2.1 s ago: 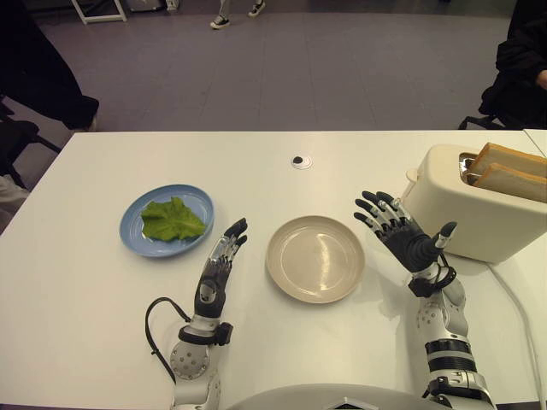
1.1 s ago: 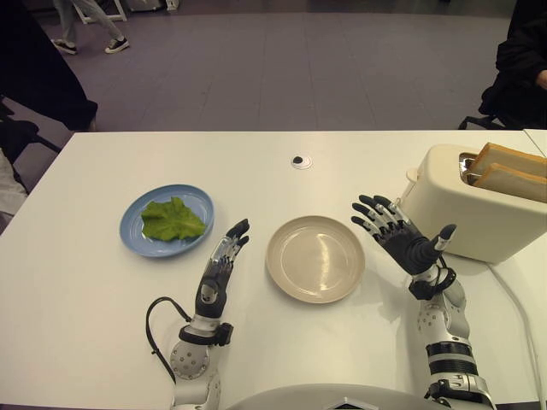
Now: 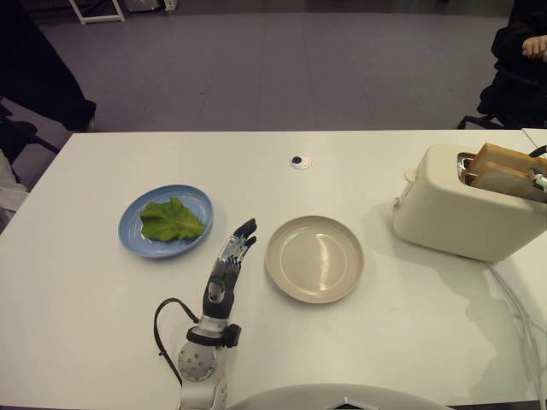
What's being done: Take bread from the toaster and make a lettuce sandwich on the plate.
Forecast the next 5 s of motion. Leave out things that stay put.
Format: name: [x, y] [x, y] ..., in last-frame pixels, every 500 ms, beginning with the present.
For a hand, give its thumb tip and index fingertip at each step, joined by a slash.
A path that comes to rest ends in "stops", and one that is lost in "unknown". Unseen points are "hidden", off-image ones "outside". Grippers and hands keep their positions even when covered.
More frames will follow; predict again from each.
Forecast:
slice of white bread: [508, 194] [508, 194] [509, 195] [509, 195] [512, 166] [447, 157] [335, 225] [323, 251] stops
left robot hand: [216, 286]/[254, 220] [216, 286]/[254, 220] [215, 286]/[253, 220] [215, 286]/[253, 220] [216, 286]/[254, 220] [218, 283]/[256, 218] [221, 278]/[258, 216] [214, 255]/[231, 194] [188, 225]/[171, 178] [172, 231]/[154, 201] [179, 231]/[169, 198]
right robot hand: [532, 174]/[530, 155] [521, 180]/[520, 158] [511, 185]/[510, 162] [505, 187]/[506, 166] [507, 185]/[511, 168] outside [341, 203]/[329, 183] [337, 219]/[316, 202] [372, 218]/[320, 193] [390, 235]/[321, 202] [391, 237]/[319, 202]

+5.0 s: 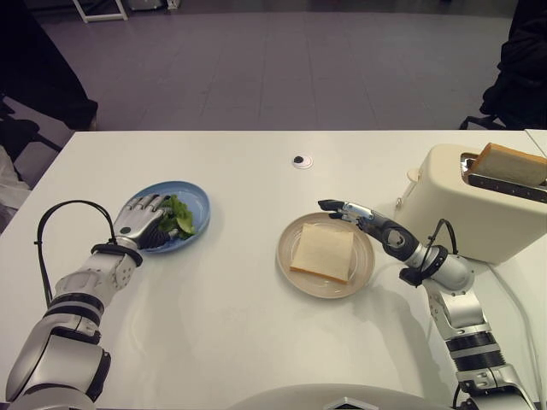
slice of white bread: [322, 253] [322, 253] [322, 253] [322, 253] [322, 253] [322, 253] [322, 253] [322, 253] [322, 253] [323, 263] [322, 273]
slice of white bread: [509, 172] [509, 172] [509, 172] [509, 172] [509, 172] [508, 172] [506, 170] [468, 163] [413, 155] [363, 193] [335, 228]
green lettuce leaf: [170, 218] [174, 222] [271, 208] [329, 240] [323, 242] [321, 241] [321, 241] [321, 241] [321, 241] [322, 255] [318, 267]
beige plate: [325, 255] [325, 255] [325, 255] [325, 255] [325, 255] [325, 255] [325, 255] [325, 255] [325, 255] [326, 264] [325, 273]
left robot hand: [179, 231]/[169, 198] [174, 230]/[171, 198] [262, 214]/[270, 163] [322, 242]/[335, 200] [324, 259]/[325, 208] [284, 243]/[287, 182] [260, 263]/[279, 205] [261, 268]/[281, 207] [262, 268]/[279, 208] [275, 274]/[284, 211] [290, 280]/[291, 214]
right robot hand: [391, 237]/[319, 202] [392, 236]/[320, 201] [456, 200]/[373, 158] [449, 197]/[368, 157] [451, 200]/[375, 152] [494, 189]/[448, 127] [518, 162]/[531, 151] [474, 162]/[477, 138] [428, 150]/[423, 126] [376, 185]/[374, 165] [344, 217]/[348, 201]

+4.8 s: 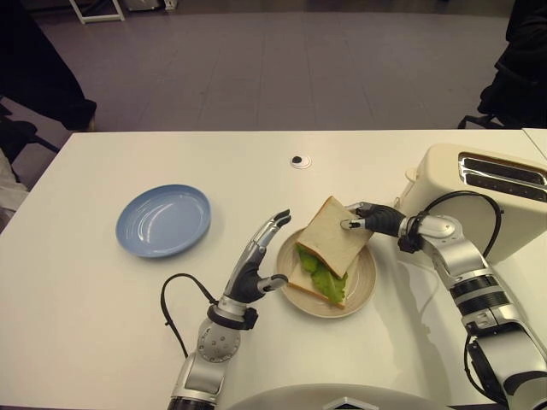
slice of white bread: [323, 273] [321, 273] [321, 273] [326, 274] [332, 272] [338, 271] [337, 272] [332, 269] [304, 226] [300, 202] [300, 202]
slice of white bread: [335, 236] [334, 217] [327, 255] [332, 252] [331, 251] [331, 256] [330, 256] [324, 254] [296, 213] [298, 185] [298, 185]
green lettuce leaf: [322, 269] [312, 264] [314, 263] [322, 266] [327, 266] [331, 267] [329, 268] [324, 265] [297, 222] [297, 196] [297, 196]
beige plate: [327, 272] [324, 274] [324, 274] [328, 274] [335, 271] [339, 270] [338, 271] [332, 270] [303, 227] [302, 201] [302, 201]
left robot hand: [287, 279]/[290, 214] [295, 282]/[294, 214] [297, 284]/[296, 215] [336, 323]/[335, 255] [327, 319]/[329, 259] [322, 332]/[330, 272] [315, 340]/[323, 278] [310, 342]/[319, 305] [296, 283]/[300, 270] [285, 264]/[287, 244] [238, 277]/[269, 211]
right robot hand: [342, 225]/[347, 208] [347, 205]/[350, 189] [336, 240]/[340, 221] [333, 239]/[336, 220] [341, 202]/[318, 217] [367, 155]/[317, 160] [406, 247]/[379, 232] [398, 302]/[386, 284] [336, 274]/[332, 261] [320, 259]/[315, 243] [419, 225]/[347, 190]

